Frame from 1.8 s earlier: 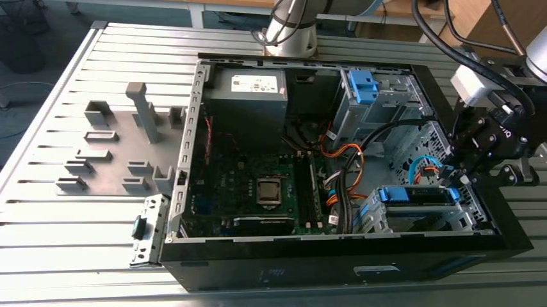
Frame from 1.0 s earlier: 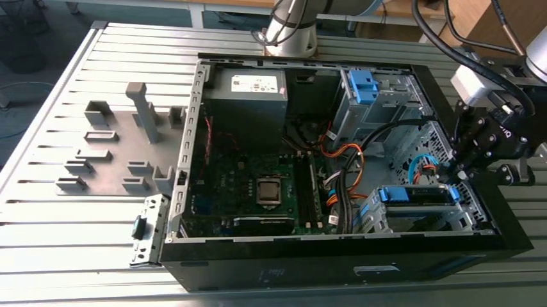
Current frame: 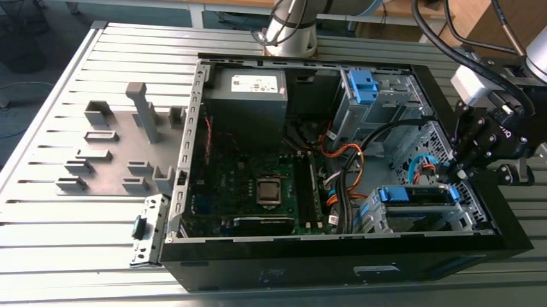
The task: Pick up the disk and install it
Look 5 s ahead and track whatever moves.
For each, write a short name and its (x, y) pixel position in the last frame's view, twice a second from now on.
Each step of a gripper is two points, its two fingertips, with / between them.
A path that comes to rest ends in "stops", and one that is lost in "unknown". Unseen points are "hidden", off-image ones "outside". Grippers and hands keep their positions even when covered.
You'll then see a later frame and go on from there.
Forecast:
black power cable connector: (442, 171) (440, 172) (438, 173) (436, 173) (436, 175) (437, 177) stops
gripper: (449, 176)/(451, 180) (444, 176)/(446, 180) (443, 176)/(445, 180) (441, 178)/(443, 182) (441, 181)/(443, 185) (442, 184)/(444, 188) (442, 184)/(444, 189) (441, 185)/(442, 189) (438, 185)/(440, 189) stops

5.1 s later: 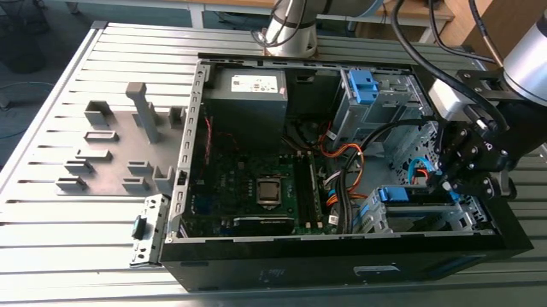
gripper: (435, 188)/(437, 192) (435, 188)/(437, 192) (434, 186)/(438, 194) (441, 179)/(446, 188) (442, 179)/(445, 184) (445, 179)/(445, 180) (452, 174)/(452, 175) (460, 168)/(460, 168) stops

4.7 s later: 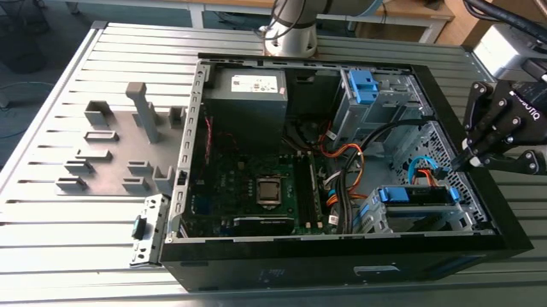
gripper: (461, 168)/(461, 168) (461, 168)/(461, 168) (458, 162)/(465, 174) (457, 159)/(466, 176) (451, 160)/(460, 177) (443, 163)/(451, 180) (438, 166)/(446, 183) (438, 167)/(445, 184) (439, 170)/(444, 180) stops

